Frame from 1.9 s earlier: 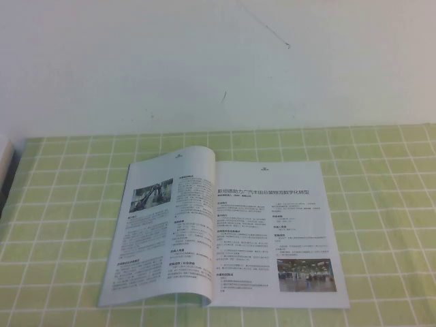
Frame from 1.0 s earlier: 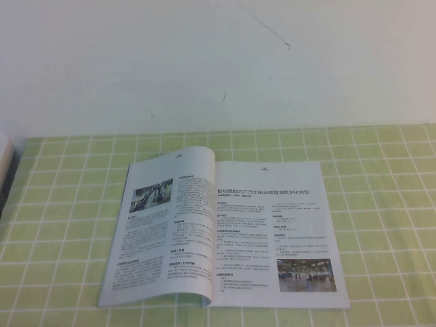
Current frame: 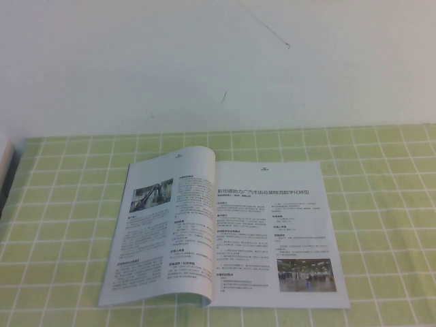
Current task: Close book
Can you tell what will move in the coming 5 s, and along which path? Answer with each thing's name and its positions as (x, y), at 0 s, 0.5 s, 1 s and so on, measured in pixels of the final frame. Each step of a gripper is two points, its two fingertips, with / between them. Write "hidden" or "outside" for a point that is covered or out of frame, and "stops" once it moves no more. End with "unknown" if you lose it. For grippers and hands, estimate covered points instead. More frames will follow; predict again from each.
magazine: (222, 233) (222, 233) (222, 233) (222, 233) (222, 233) (222, 233) (222, 233) (225, 234) (230, 234) stops
left gripper: outside outside outside outside (107, 247)/(105, 261) (109, 213)/(107, 226) (124, 198)/(121, 210) (176, 217)/(171, 228) (227, 204)/(222, 216) (239, 162)/(232, 173) (173, 181)/(168, 195)
right gripper: outside outside outside outside (385, 201)/(388, 216) (347, 234)/(353, 247) (319, 258)/(327, 271) (319, 258)/(327, 270) stops

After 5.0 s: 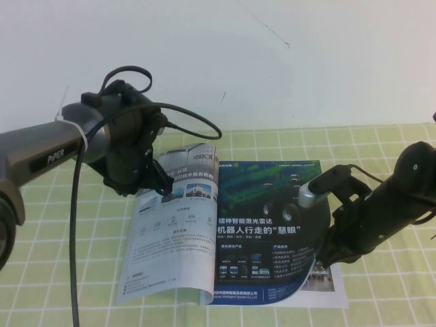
magazine: (231, 232) (263, 230) stops
left gripper: (173, 181)/(168, 195) (261, 177)/(258, 191) (192, 163)/(188, 181) (123, 149)/(119, 170) (60, 162)/(58, 182) (29, 262)/(38, 267) (35, 287)/(44, 291) outside outside outside outside
right gripper: (317, 256)/(325, 268) (311, 253)/(316, 266) outside outside outside outside outside outside outside outside outside

